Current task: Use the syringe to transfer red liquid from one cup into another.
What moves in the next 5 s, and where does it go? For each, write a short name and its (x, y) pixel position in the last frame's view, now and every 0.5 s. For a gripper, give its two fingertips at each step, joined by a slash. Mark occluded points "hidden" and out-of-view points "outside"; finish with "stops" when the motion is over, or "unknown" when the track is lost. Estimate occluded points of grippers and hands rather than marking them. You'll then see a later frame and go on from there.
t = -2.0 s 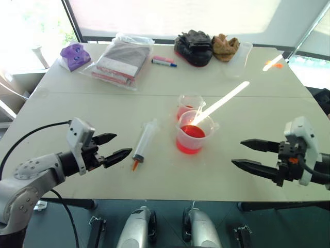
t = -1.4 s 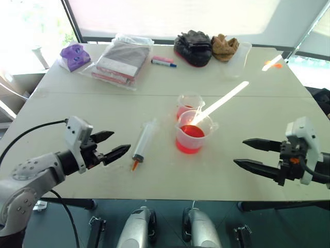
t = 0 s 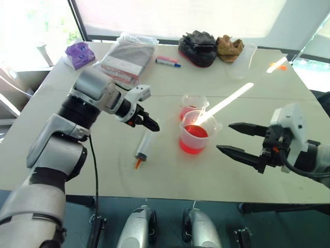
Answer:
clear syringe with orange tip: (145, 142) (154, 102) (162, 62) (182, 36) (209, 67) (213, 84) (215, 92) (206, 106) (205, 107) (204, 105) (204, 103)
left gripper: (159, 130)/(156, 126) (167, 92)/(163, 88) (175, 54)/(170, 50) (195, 28)/(184, 25) (220, 69)/(209, 57) (225, 87)/(212, 76) (226, 95)/(214, 83) (217, 110)/(206, 97) (215, 113)/(204, 101) (212, 111)/(202, 99) (211, 112)/(201, 100)
right gripper: (216, 146)/(228, 126) (224, 133)/(237, 114) (232, 120)/(246, 102) (252, 80)/(274, 64) (247, 42)/(277, 15) (226, 58)/(251, 27) (231, 63)/(251, 30) (212, 79)/(232, 53) (210, 82)/(212, 78) (208, 77)/(211, 73) (209, 74)/(211, 70)

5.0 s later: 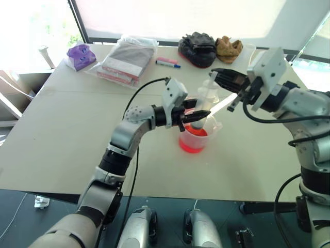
clear syringe with orange tip: (204, 103) (207, 104) (202, 86) (206, 42) (206, 53) (205, 62) (204, 70) (201, 72) (200, 73) (200, 73) (200, 55)
left gripper: (211, 112)/(201, 100) (212, 114)/(203, 101) (210, 94)/(199, 84) (216, 47)/(203, 38) (215, 60)/(203, 50) (213, 68)/(202, 58) (211, 76)/(201, 67) (208, 77)/(199, 68) (209, 75)/(198, 66) (208, 75)/(199, 65) (210, 55)/(199, 47)
right gripper: (209, 74)/(211, 70) (218, 77)/(220, 71) (244, 82)/(257, 69) (259, 61)/(278, 48) (248, 41)/(264, 29) (230, 38)/(239, 30) (212, 35)/(214, 30) (209, 39)/(212, 35) (208, 42)/(211, 37) (207, 44)/(210, 39) (212, 52)/(230, 33)

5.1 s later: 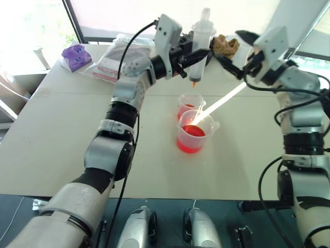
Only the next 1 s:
clear syringe with orange tip: (200, 50) (148, 65) (142, 137)
left gripper: (210, 51)/(199, 42) (156, 60)/(152, 56) (152, 131)/(147, 127)
right gripper: (213, 54)/(236, 32) (226, 78)/(243, 52) (188, 150)/(193, 125)

